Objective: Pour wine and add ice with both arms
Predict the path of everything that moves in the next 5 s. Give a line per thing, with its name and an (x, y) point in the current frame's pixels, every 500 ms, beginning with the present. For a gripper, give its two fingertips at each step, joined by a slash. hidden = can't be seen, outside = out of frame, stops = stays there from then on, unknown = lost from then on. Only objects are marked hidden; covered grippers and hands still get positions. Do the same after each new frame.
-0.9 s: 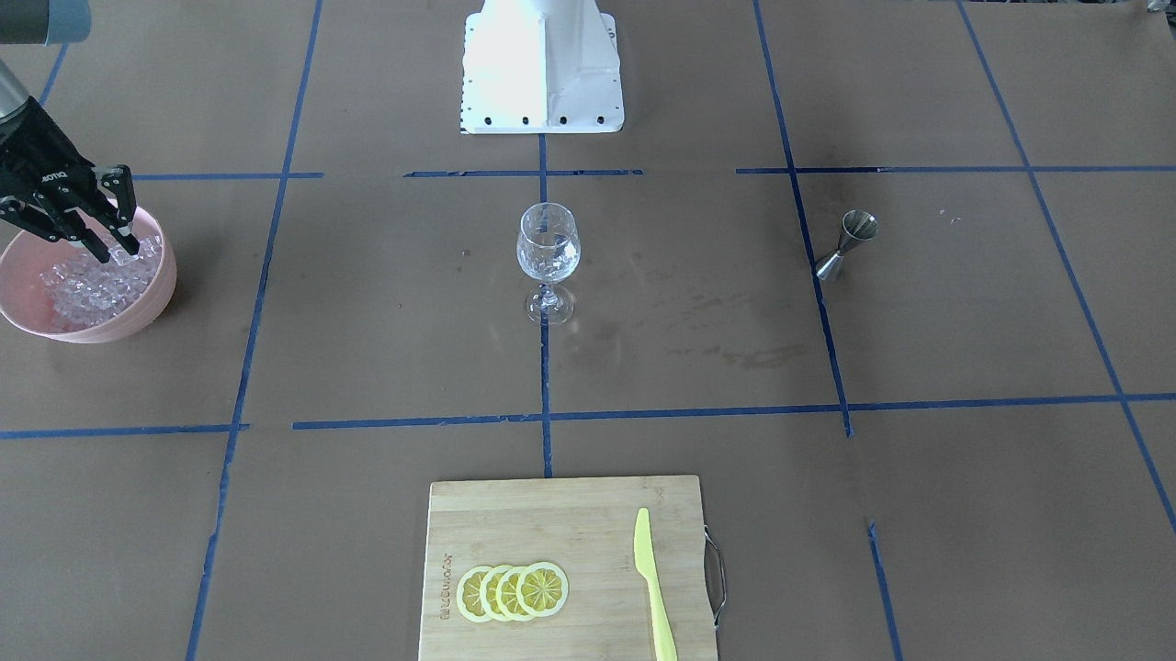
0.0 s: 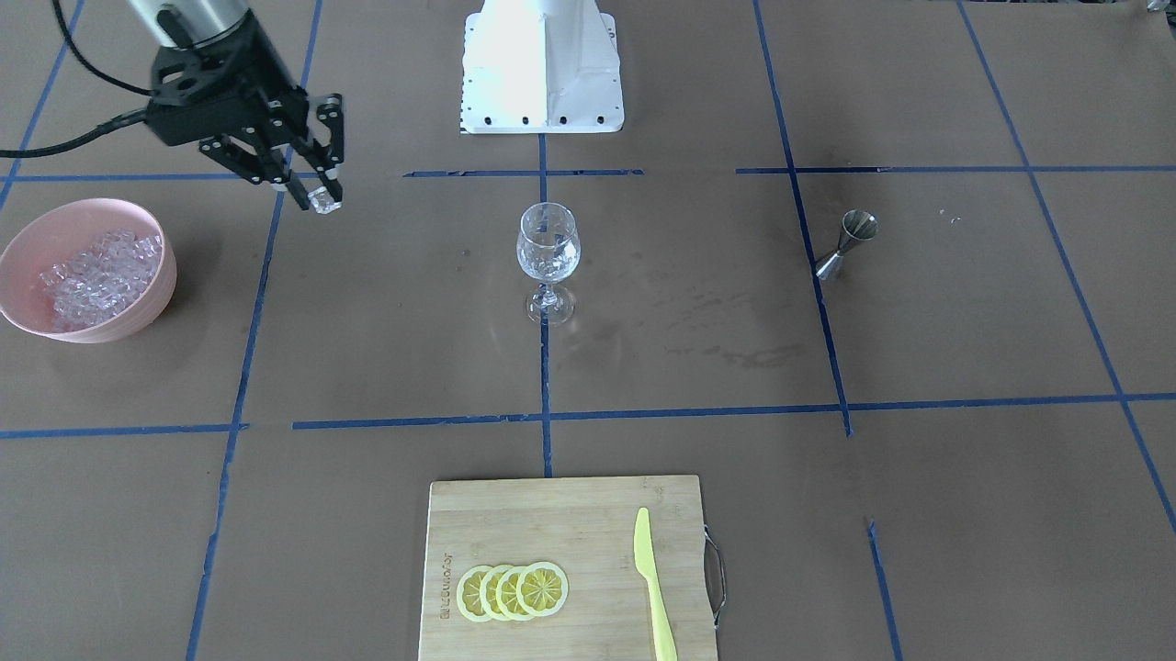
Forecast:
clear ice cube: (322, 198) (401, 201) (480, 203) (546, 210) (547, 237) (548, 252) stops
robot's right gripper: (339, 204)/(312, 211) (496, 197)/(470, 201) (556, 202)/(530, 205) (562, 209)/(537, 211) (584, 201)/(514, 207) (579, 202)/(502, 208) (457, 233)/(375, 243) (236, 278)/(140, 300) (46, 293)/outside outside outside

